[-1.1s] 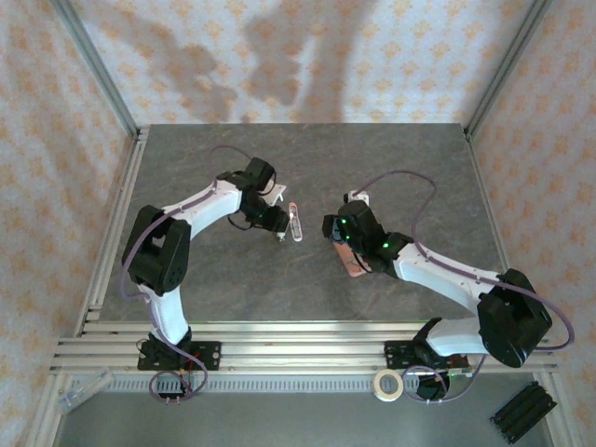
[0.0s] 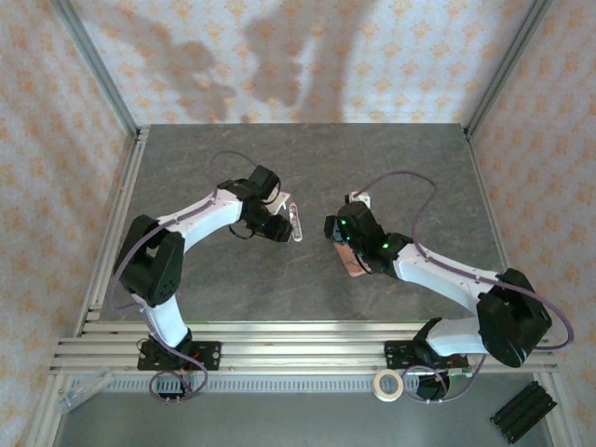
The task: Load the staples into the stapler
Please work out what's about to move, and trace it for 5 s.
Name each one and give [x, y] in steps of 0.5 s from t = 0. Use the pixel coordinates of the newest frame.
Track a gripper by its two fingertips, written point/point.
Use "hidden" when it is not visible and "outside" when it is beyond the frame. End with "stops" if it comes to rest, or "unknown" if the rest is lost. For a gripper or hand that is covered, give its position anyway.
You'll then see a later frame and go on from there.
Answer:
pink and white stapler: [295, 222] [295, 222] [295, 222] [295, 222] [295, 222] [295, 222] [295, 222] [295, 222] [295, 222] [299, 226] [303, 233]
robot's left gripper: [274, 234]/[286, 237] [276, 222]/[284, 223] [280, 232]/[286, 233] [281, 233]/[285, 234] [283, 223]/[288, 224] [280, 233]/[285, 234] [281, 221]/[294, 224] [291, 196]/[307, 201] [302, 206]/[315, 213] [303, 228]/[314, 237] [271, 227]/[285, 233]

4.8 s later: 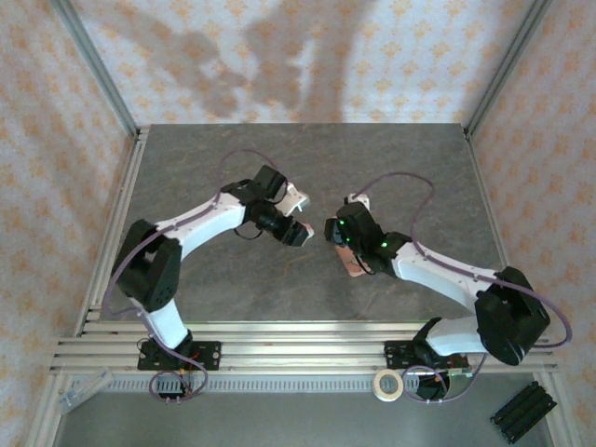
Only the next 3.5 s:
robot's left gripper: [292, 231]/[305, 239] [255, 227]/[270, 231] [252, 227]/[267, 231] [250, 224]/[267, 227] [188, 204]/[224, 202] [174, 219]/[209, 214] [169, 209]/[202, 203] [172, 209]/[205, 203]
robot's right gripper: [332, 224]/[348, 225] [306, 216]/[317, 216] [301, 227]/[306, 227] [301, 230]/[309, 230] [366, 194]/[395, 199] [406, 211]/[440, 220] [403, 208]/[434, 216] [402, 207]/[433, 214]

